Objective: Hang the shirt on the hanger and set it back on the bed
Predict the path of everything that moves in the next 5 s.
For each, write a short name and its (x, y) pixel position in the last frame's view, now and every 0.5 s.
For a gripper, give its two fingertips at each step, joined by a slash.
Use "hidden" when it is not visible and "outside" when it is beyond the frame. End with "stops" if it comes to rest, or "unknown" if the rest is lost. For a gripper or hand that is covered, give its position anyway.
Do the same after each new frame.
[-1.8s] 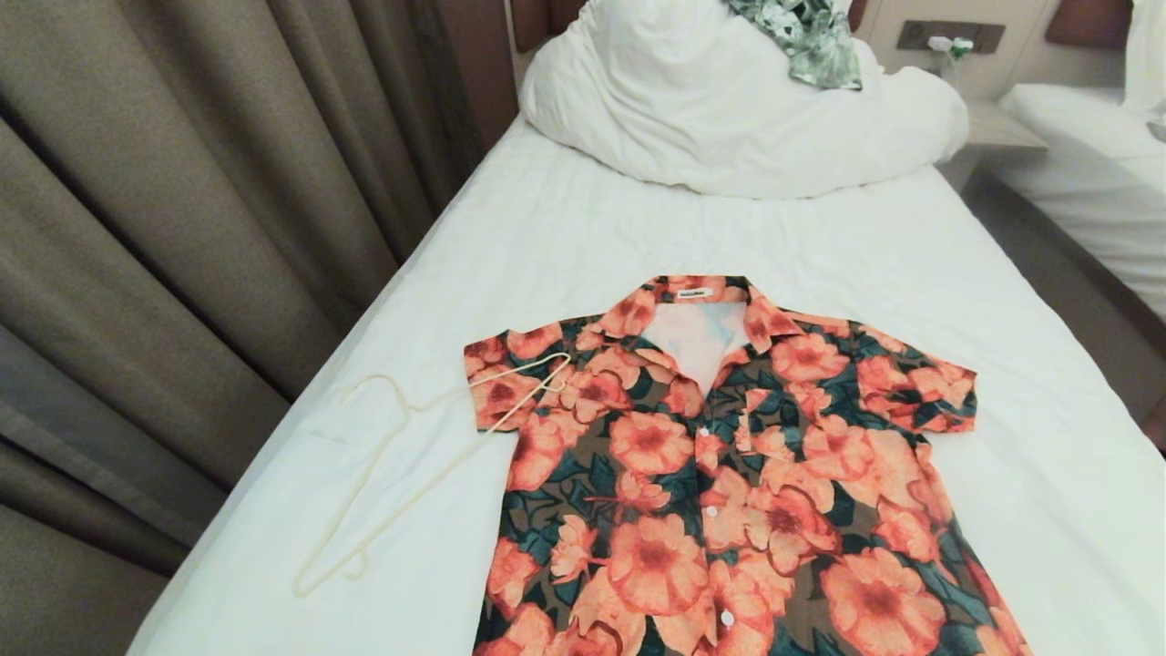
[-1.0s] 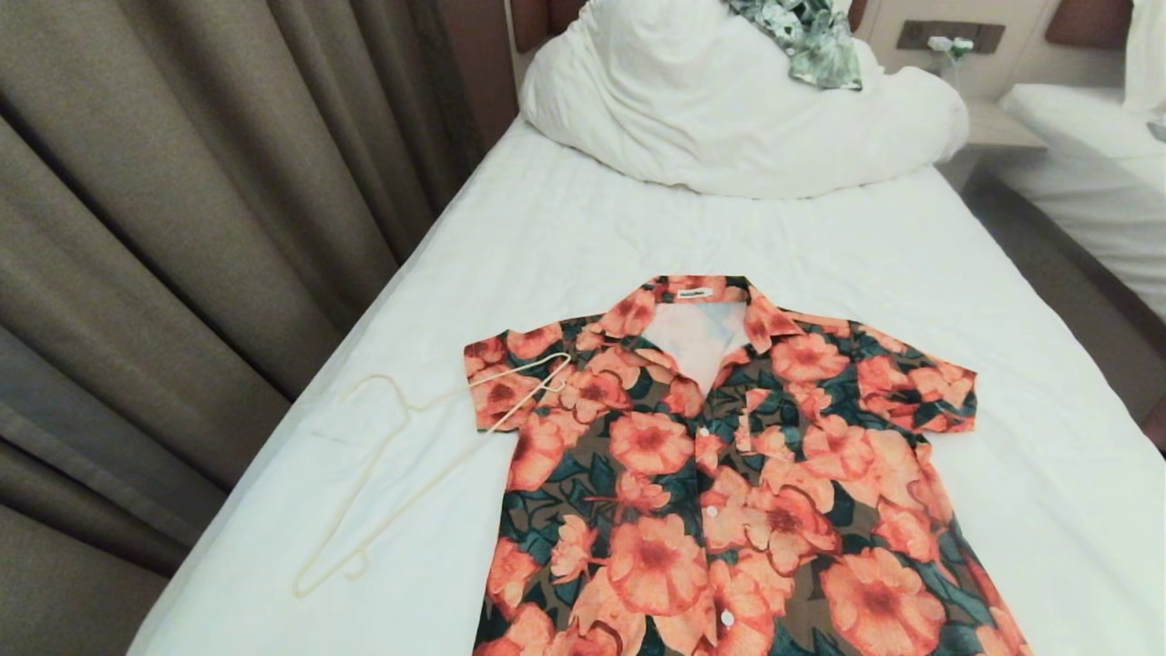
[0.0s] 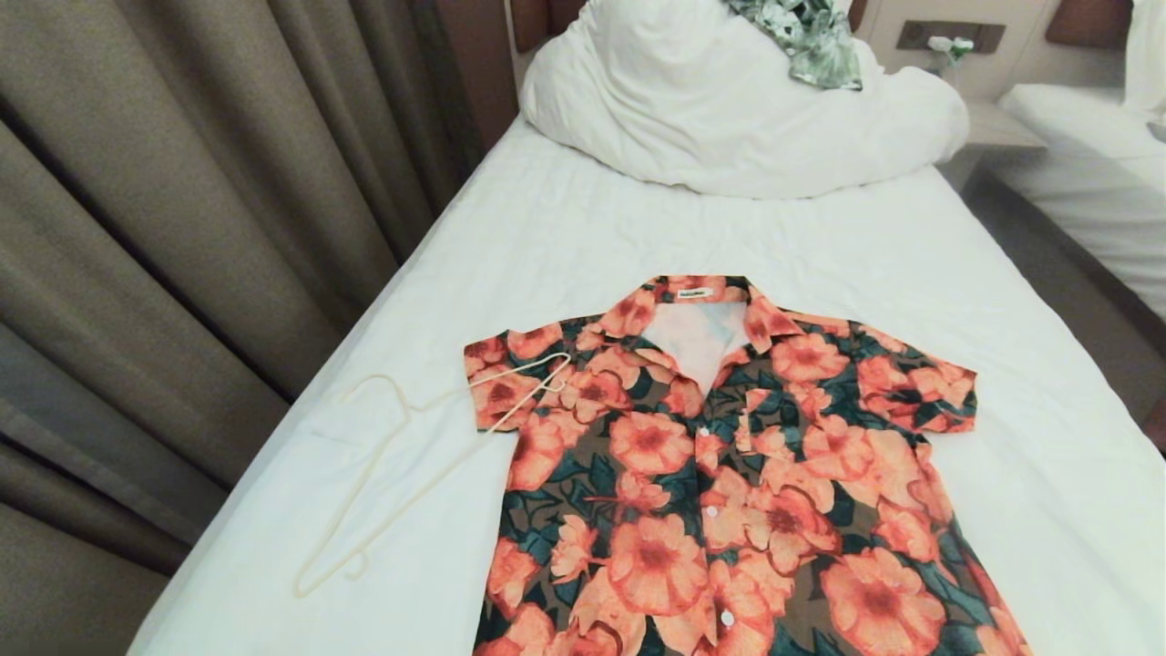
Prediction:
cream wire hanger: (423, 466) (423, 466) (423, 466) (423, 466) (423, 466) (423, 466) (423, 466) (427, 466) (436, 466) (440, 468) (451, 465)
robot's left gripper: outside (14, 637)/(16, 637) (173, 497)/(174, 497) (290, 419)/(291, 418) (323, 449)/(323, 449) (348, 468)/(348, 468) (350, 463)/(361, 464) (360, 470)/(379, 470) (403, 475)/(422, 477) (418, 478)/(437, 481) (422, 479)/(430, 480)

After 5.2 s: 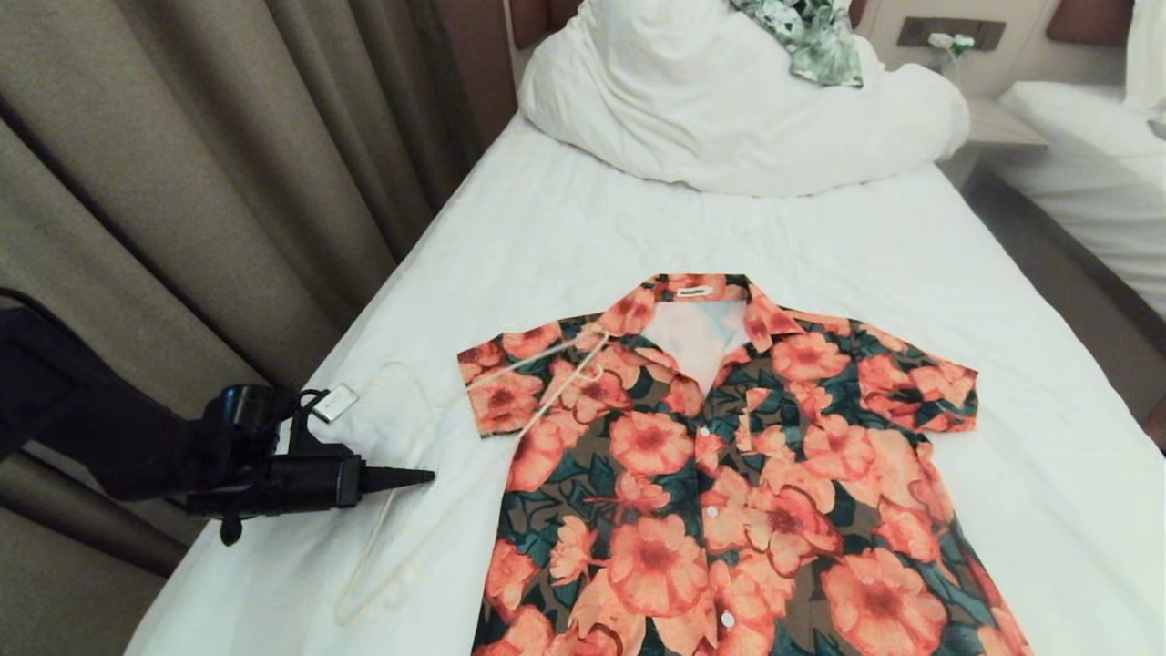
cream wire hanger: (457, 463) (458, 470) (461, 439) (475, 395) (491, 382) (509, 362) (523, 361) (533, 371) (538, 376) (526, 366) (513, 356)
robot's left gripper: (426, 483)/(426, 483) (421, 479)/(421, 479) (424, 452)/(425, 453) (436, 398)/(437, 399) (450, 411)/(451, 413) (434, 378)/(435, 381) (481, 404)/(483, 407) (497, 431)/(499, 434) (467, 409)/(469, 413) (464, 397)/(466, 400) (455, 388)/(457, 391)
robot's right gripper: outside outside outside outside outside outside outside outside outside outside (1132, 376)/(1134, 376)

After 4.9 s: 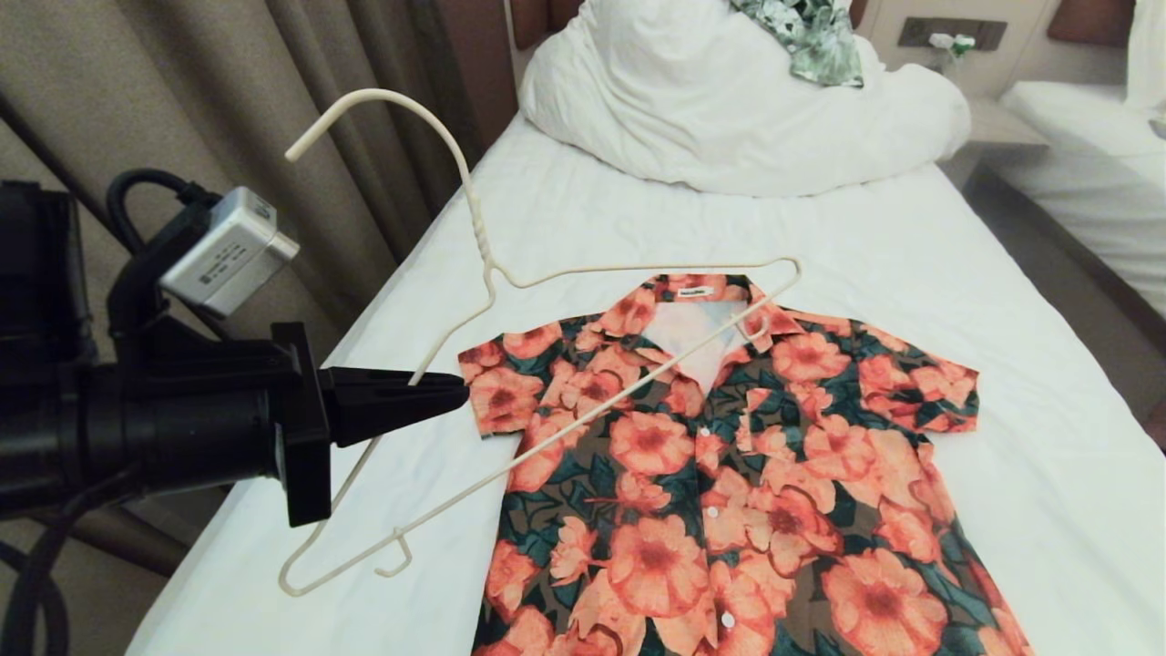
cream wire hanger: (517, 359) (502, 349) (486, 339) (474, 332) (474, 333) (474, 334) (475, 335) (489, 343) (510, 355) (532, 368) (551, 374)
robot's left gripper: (457, 390)/(459, 393) (444, 372)/(446, 374) (427, 356)/(428, 358) (426, 355)/(428, 357) (427, 357)/(429, 359) (428, 358)/(430, 360) (428, 357)/(430, 359) (432, 362)/(434, 364) (456, 379)/(457, 381) (483, 385)/(485, 387) (498, 397)/(500, 398)
robot's right gripper: outside (988, 320)/(989, 321) (870, 302)/(871, 302) (775, 315)/(784, 317) (737, 324)/(782, 329) (726, 326)/(783, 327) (731, 321)/(767, 321) (749, 315)/(751, 315) (774, 294)/(776, 294) (773, 273)/(775, 273) (764, 251)/(767, 251)

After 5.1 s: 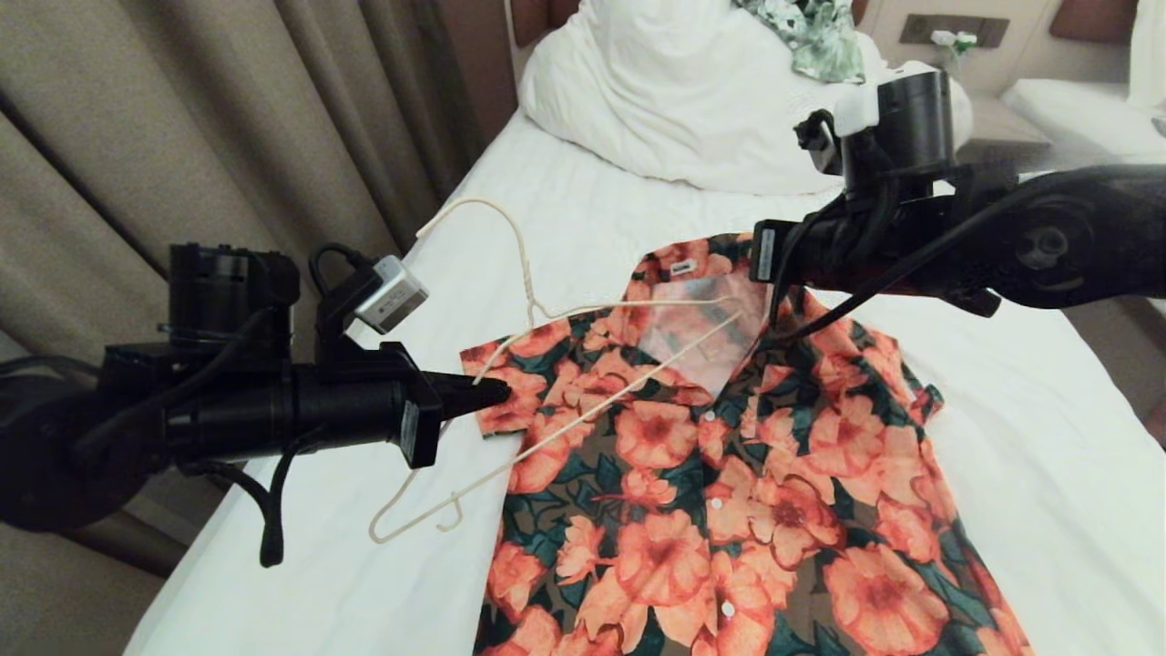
orange floral shirt: (731, 465) (729, 463) (729, 462) (730, 457) (728, 457) (724, 464) (721, 467) (720, 470) (722, 476) (722, 498) (723, 503)
cream wire hanger: (556, 375) (592, 387) (635, 380) (654, 379) (654, 378) (661, 366) (669, 347) (683, 350) (720, 385) (736, 420) (741, 430)
robot's left gripper: (503, 393)/(505, 394) (538, 406)/(540, 408) (593, 414)/(595, 417) (605, 399)/(607, 401) (604, 398)/(607, 400) (614, 380)/(617, 382) (625, 360)/(628, 362) (647, 342)/(650, 343) (696, 379)/(699, 380) (707, 408)/(710, 410) (708, 417)/(711, 418)
robot's right gripper: (753, 250)/(756, 250) (718, 244)/(721, 244) (694, 270)/(697, 269) (716, 256)/(720, 256) (732, 258)/(735, 257) (705, 297)/(708, 296) (664, 324)/(705, 311) (628, 326)/(723, 296) (627, 310)/(745, 277) (676, 379)/(795, 331) (734, 383)/(852, 337)

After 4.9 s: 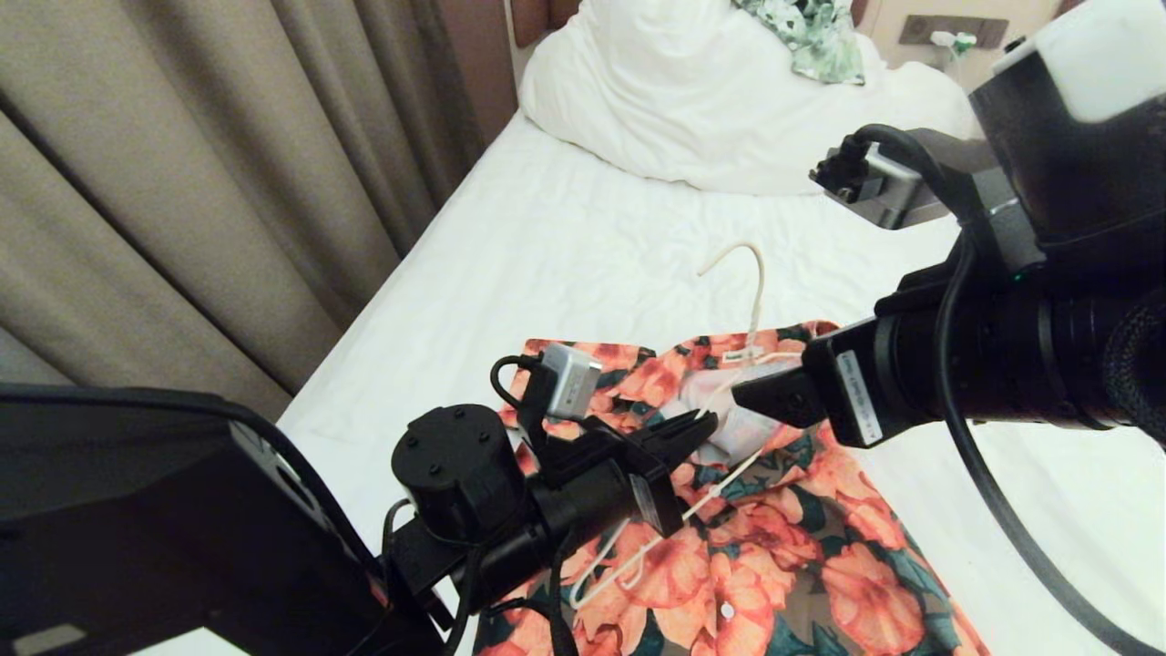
robot's left gripper: (708, 417)/(711, 418) (705, 420)/(707, 422) (702, 420)/(705, 421) (701, 419)/(704, 420) (700, 417)/(703, 418) (700, 416)/(703, 418) (700, 417)/(703, 419) (696, 421)/(698, 422) (693, 417)/(696, 418) (687, 406)/(689, 407) (689, 408)/(691, 409)
robot's right gripper: (721, 388)/(840, 340) (797, 355)/(916, 336) (785, 356)/(894, 353) (749, 327)/(850, 331) (734, 336)/(829, 335) (755, 341)/(804, 340) (793, 326)/(794, 326) (807, 311)/(808, 311) (782, 311)/(783, 311) (814, 319)/(816, 319) (773, 318)/(828, 314)

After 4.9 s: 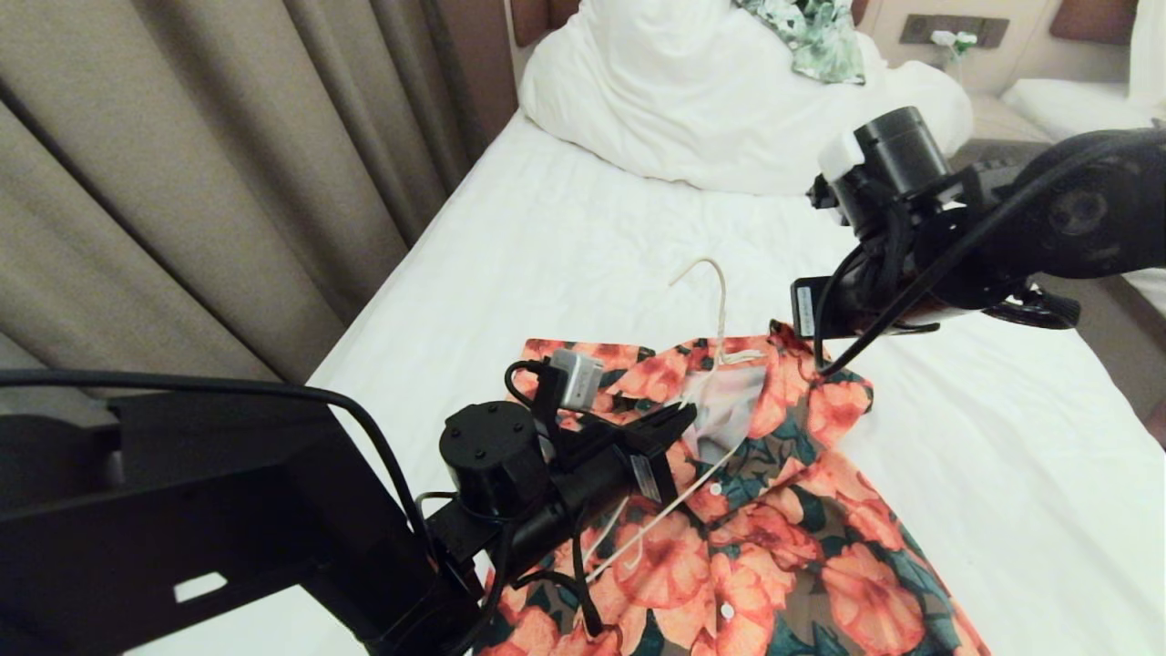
orange floral shirt: (725, 501) (725, 501) (725, 501) (725, 501) (725, 501) (727, 499) (731, 488) (752, 453) (776, 417) (785, 395) (775, 390)
cream wire hanger: (723, 421) (723, 417) (722, 415) (722, 414) (722, 414) (724, 416) (731, 401) (759, 276) (773, 212) (779, 183) (772, 175)
robot's left gripper: (689, 409)/(691, 410) (688, 406)/(691, 407) (688, 405)/(690, 405) (686, 402)/(689, 403) (687, 402)/(689, 403) (688, 406)/(690, 407) (695, 390)/(698, 391) (729, 277)/(732, 277) (732, 190)/(735, 190) (727, 177)/(730, 176) (727, 162)/(730, 161)
robot's right gripper: (790, 317)/(833, 314) (733, 321)/(804, 316) (721, 340)/(801, 333) (730, 342)/(813, 335) (768, 337)/(783, 336) (785, 324)/(787, 324) (776, 283)/(778, 283) (774, 196)/(776, 195) (815, 89)/(818, 88) (831, 94)/(834, 93) (803, 182)/(806, 181)

